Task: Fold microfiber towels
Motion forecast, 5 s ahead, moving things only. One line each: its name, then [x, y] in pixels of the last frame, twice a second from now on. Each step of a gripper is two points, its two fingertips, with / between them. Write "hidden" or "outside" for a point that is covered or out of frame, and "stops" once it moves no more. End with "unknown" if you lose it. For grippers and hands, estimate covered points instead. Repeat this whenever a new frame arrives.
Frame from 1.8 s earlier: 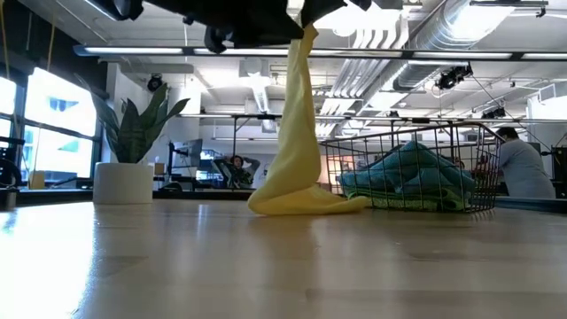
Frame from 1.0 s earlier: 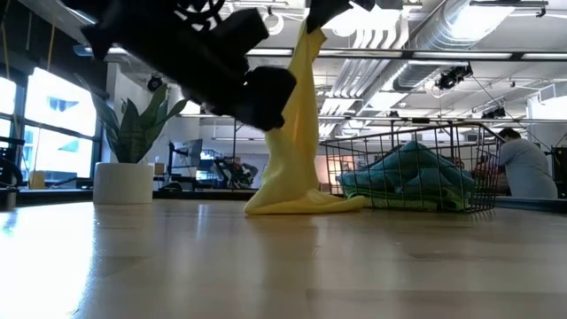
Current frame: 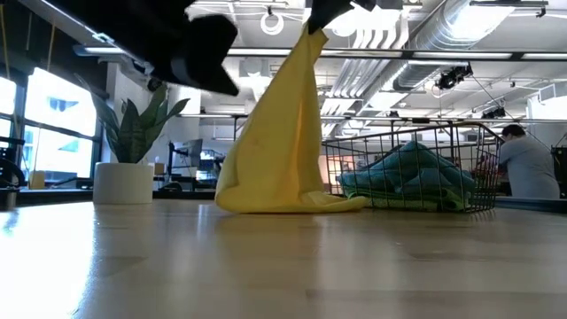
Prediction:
yellow microfiber towel: [281, 154] [282, 154] [284, 154] [282, 152] [279, 149] [276, 146] [250, 135] [208, 118] [229, 115] [223, 154] [205, 172]
robot's left gripper: [224, 86]/[235, 89] [243, 92]/[257, 96] [274, 82]/[288, 85] [269, 103]/[281, 109] [220, 137]/[232, 144] [213, 158]/[213, 159] [190, 50]/[190, 50] outside [170, 11]/[170, 11] [123, 73]/[123, 73] outside
robot's right gripper: [310, 33]/[310, 33] [310, 33]/[310, 33] [310, 33]/[310, 33] [315, 36]/[315, 36] [315, 36]/[315, 36] [315, 37]/[315, 37] [309, 9]/[309, 9] [322, 16]/[322, 16] [310, 51]/[310, 51] [345, 90]/[345, 90] [393, 143]/[393, 144]

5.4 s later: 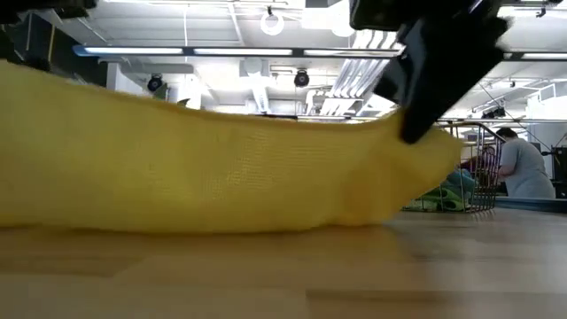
yellow microfiber towel: [190, 170] [195, 191] [190, 196] [186, 202] [182, 207] [182, 207] [182, 209] [182, 211] [182, 211] [182, 211] [177, 215]
robot's left gripper: outside outside [19, 175]/[19, 175] [49, 170]/[49, 170] [64, 166]/[59, 168] [55, 153]/[34, 158] [46, 174]/[27, 178] [3, 198]/outside [22, 171]/outside [16, 200]/outside outside
robot's right gripper: [404, 144]/[403, 145] [337, 157]/[337, 156] [323, 169]/[322, 169] [312, 174]/[311, 173] [319, 185]/[314, 178] [345, 163]/[345, 165] [355, 203]/[351, 197] [377, 222]/[371, 214] [385, 182]/[382, 176] [354, 155]/[362, 162] [346, 179]/[369, 197]

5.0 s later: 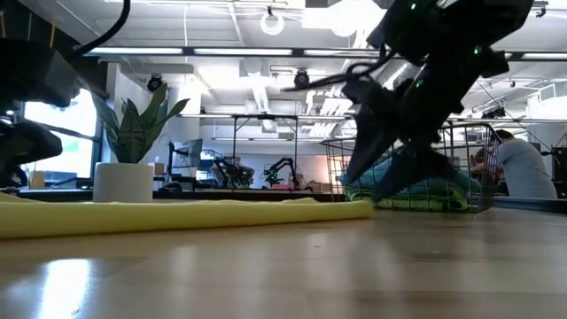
yellow microfiber towel: [177, 215] [175, 215] [178, 215] [190, 213] [209, 210] [201, 207] [176, 201] [153, 201] [133, 206] [133, 208] [133, 211]
robot's right gripper: [346, 179]/[369, 197] [332, 198]/[355, 215] [346, 210]/[347, 211] [382, 206]/[382, 206] [374, 153]/[374, 153] [271, 157]/[271, 157] [168, 129]/[168, 129] [134, 125]/[134, 125] [80, 139]/[83, 140] [7, 102]/[58, 127] [12, 160]/[54, 155]

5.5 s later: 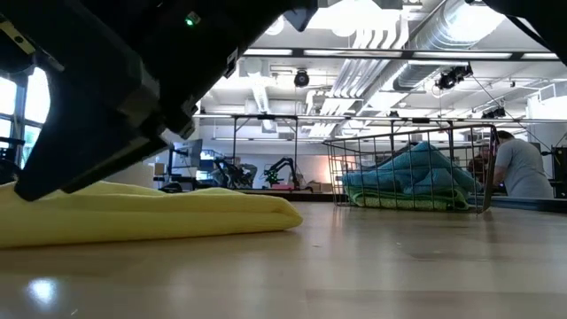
yellow microfiber towel: [133, 214] [133, 213] [120, 204] [120, 212] [120, 214] [124, 218] [156, 212] [230, 181] [332, 124] [369, 93] [387, 75]
robot's left gripper: outside outside outside outside outside outside outside outside outside [17, 10]/outside [178, 23]/[171, 13]
robot's right gripper: [28, 186]/[66, 181] [31, 193]/[51, 189] [8, 141]/[9, 142] outside outside/[34, 179] outside/[31, 231] [50, 278]/[58, 271] [165, 160]/[165, 160] [301, 82]/[301, 82] [360, 51]/[360, 51] [375, 33]/[375, 33]

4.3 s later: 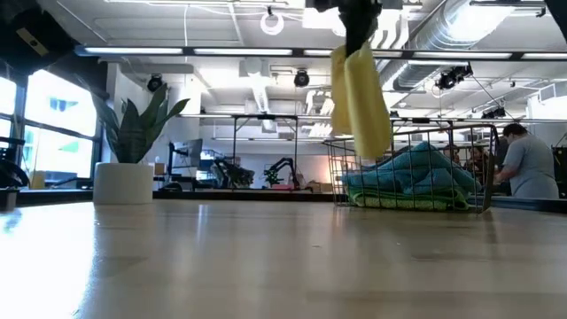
yellow microfiber towel: [361, 101] [380, 82] [404, 86] [435, 123] [437, 139] [414, 142] [392, 144] [381, 154] [377, 154] stops
robot's left gripper: outside [117, 37]/[100, 19] [245, 10]/[240, 1] [291, 53]/[289, 45] [293, 50]/[292, 42] [293, 50]/[292, 42] [293, 51]/[291, 43] [292, 54]/[291, 46] [290, 64]/[288, 56] [289, 67]/[287, 59] [288, 69]/[286, 62]
robot's right gripper: [347, 66]/[347, 66] [375, 34]/[375, 34] [400, 46]/[400, 46] [443, 70]/[443, 70] [430, 85]/[430, 85] [376, 125]/[376, 125] [379, 116]/[379, 116] [357, 144]/[359, 143] [359, 109]/[366, 107] [387, 139]/[397, 138] [388, 127]/[399, 128]

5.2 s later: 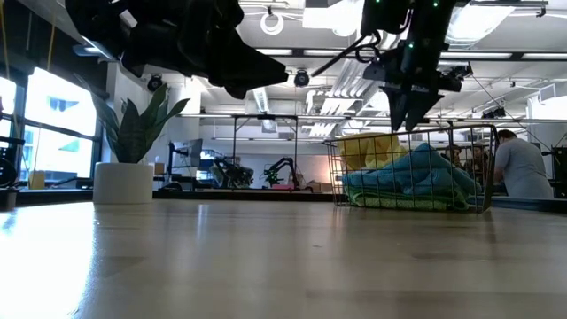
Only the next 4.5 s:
yellow microfiber towel: [374, 155] [374, 155] [374, 155] [390, 154] [401, 153] stops
robot's left gripper: [288, 71]/[286, 64] [287, 73]/[285, 66] [287, 73]/[285, 66] [286, 77]/[284, 70] [286, 77]/[284, 70] [285, 70]/[283, 62] [227, 3]/outside outside [164, 39]/[159, 27] [164, 42]/[160, 30]
robot's right gripper: [394, 130]/[406, 130] [396, 148]/[408, 147] [398, 152]/[401, 151] [428, 142]/[428, 142] [455, 131]/[455, 131] [454, 117]/[458, 117] [405, 59]/[406, 62] [417, 66]/[415, 73] [427, 100]/[424, 106] [434, 108]/[429, 114]

